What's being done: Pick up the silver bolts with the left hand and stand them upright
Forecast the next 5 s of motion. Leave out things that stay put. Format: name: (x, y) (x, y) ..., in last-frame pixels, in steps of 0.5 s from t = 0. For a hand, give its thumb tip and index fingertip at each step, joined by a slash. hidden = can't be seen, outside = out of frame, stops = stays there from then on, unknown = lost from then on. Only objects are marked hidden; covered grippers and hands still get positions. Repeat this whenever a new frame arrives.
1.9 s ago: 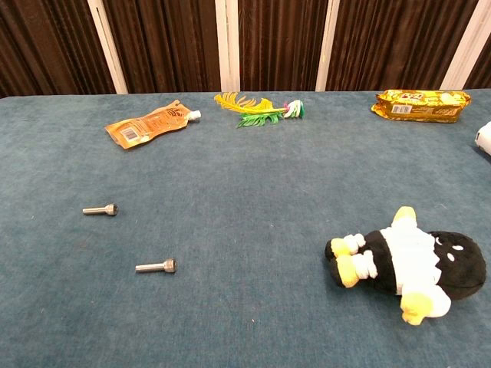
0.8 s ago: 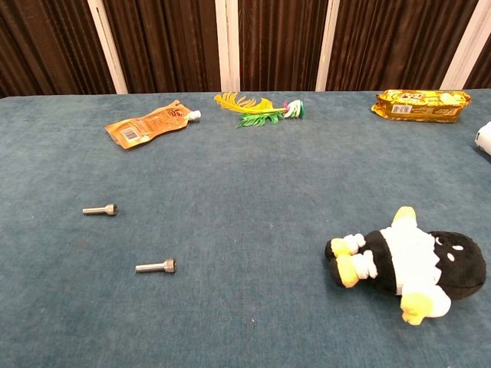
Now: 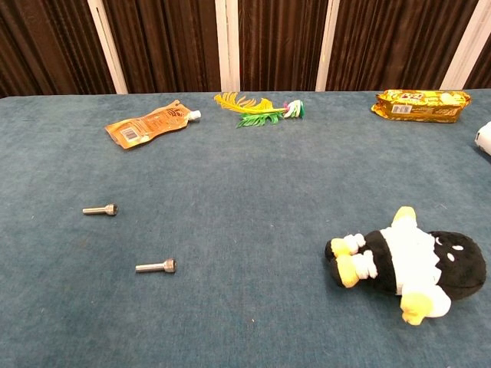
silver bolt: (101, 210) (101, 210) (101, 210) (101, 210) (101, 210) (101, 210) (101, 210) (101, 211) (97, 201) (85, 186) (78, 173)
left robot hand: outside (16, 203)/(48, 160) (60, 205)/(79, 176) (84, 218)/(99, 193) (91, 221)/(101, 201) (90, 219)/(97, 202) (89, 216)/(93, 204) (88, 216)/(92, 205) (83, 201)/(88, 192) (71, 183)/(76, 175) (65, 168)/(71, 160)

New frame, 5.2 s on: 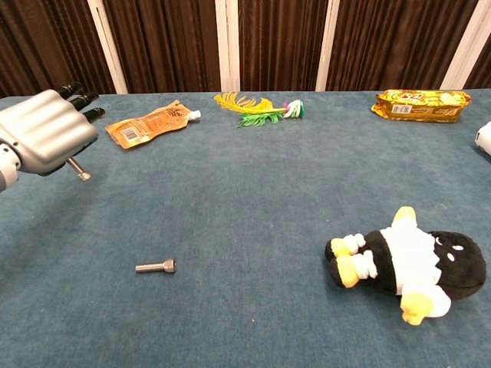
silver bolt: (77, 168) (90, 169) (97, 169) (99, 174) (99, 176) (99, 176) (99, 176) hidden hidden (99, 176) (99, 176)
left robot hand: (64, 163)/(71, 155) (80, 163)/(87, 155) (89, 163)/(96, 156) (92, 168)/(99, 160) (90, 173)/(108, 159) (98, 194)/(122, 169) (113, 227)/(137, 189) (131, 248)/(149, 215) (131, 258)/(146, 227) (137, 272)/(150, 246) (137, 271)/(147, 252)

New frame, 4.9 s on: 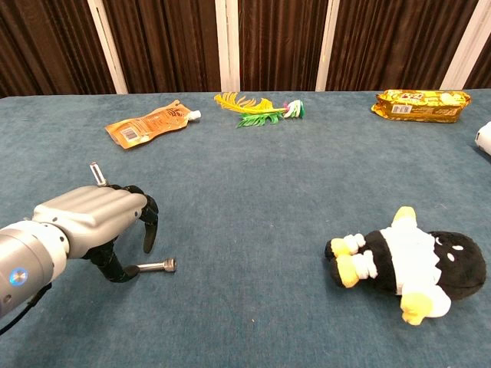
silver bolt: (157, 266) (157, 268) (157, 270) (157, 270) (157, 269) (158, 268) (159, 268) (155, 245) (130, 205) (122, 199) hidden
left robot hand: (137, 270)/(147, 251) (138, 274)/(147, 256) (142, 274)/(151, 255) (140, 274)/(148, 257) (140, 275)/(146, 259) (142, 274)/(148, 261) (143, 271)/(150, 260) (139, 244)/(146, 235) (119, 198)/(127, 191) (114, 194)/(123, 187) (117, 199)/(126, 192)

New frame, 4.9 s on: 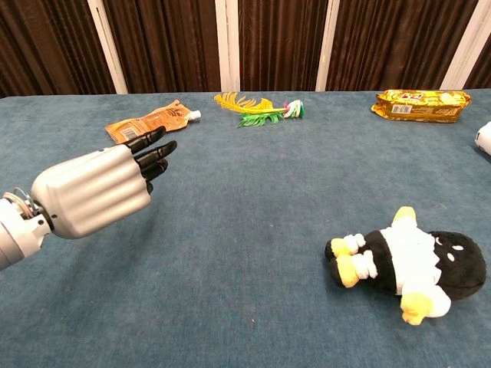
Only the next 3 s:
left robot hand: (116, 198)/(126, 191) (119, 204)/(128, 197) (119, 206)/(129, 198) (117, 207)/(133, 200) (110, 209)/(151, 205) (123, 156)/(165, 118) outside

